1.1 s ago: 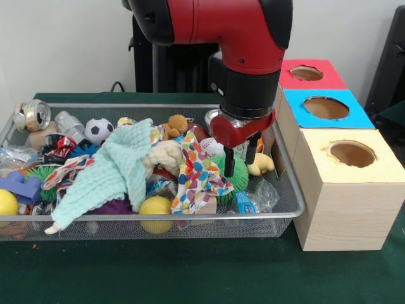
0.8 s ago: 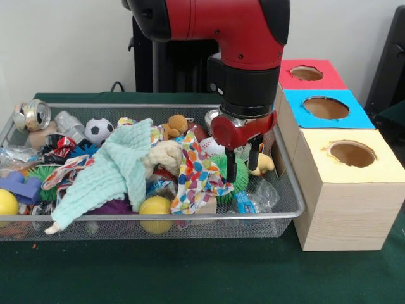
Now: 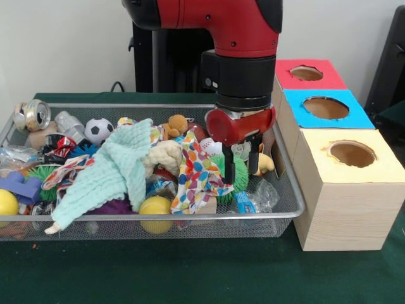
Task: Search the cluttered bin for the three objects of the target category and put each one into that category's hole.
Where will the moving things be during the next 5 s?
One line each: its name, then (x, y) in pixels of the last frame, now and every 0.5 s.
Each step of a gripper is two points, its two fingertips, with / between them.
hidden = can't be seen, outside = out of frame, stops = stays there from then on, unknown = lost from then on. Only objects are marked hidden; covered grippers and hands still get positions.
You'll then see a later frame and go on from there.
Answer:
crushed plastic bottle with blue label: (251, 204) (251, 204) (251, 204) (243, 203) (235, 203) (236, 204) (239, 203) (246, 204) stops
gripper: (249, 175)/(233, 183) (256, 175)/(241, 184) (266, 188)/(251, 196) (256, 207)/(241, 216) (245, 219)/(230, 229) (246, 221)/(231, 231) (249, 210)/(234, 219) (247, 190)/(231, 198) (244, 185)/(226, 191) (246, 185)/(224, 188) (239, 184)/(215, 185)

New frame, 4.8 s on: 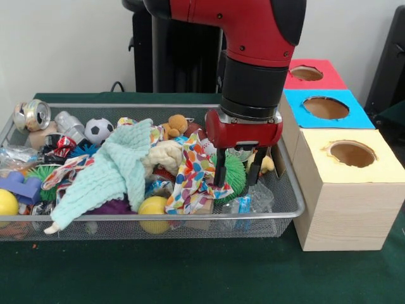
gripper: (243, 185)/(219, 187) (238, 183)/(214, 184) (238, 180)/(214, 181) (240, 173)/(217, 173) (243, 172)/(219, 172) (223, 174)/(199, 173) (203, 174)/(179, 173) (204, 174)/(181, 173) (209, 171)/(186, 170) (220, 161)/(197, 160) (215, 152)/(191, 149)

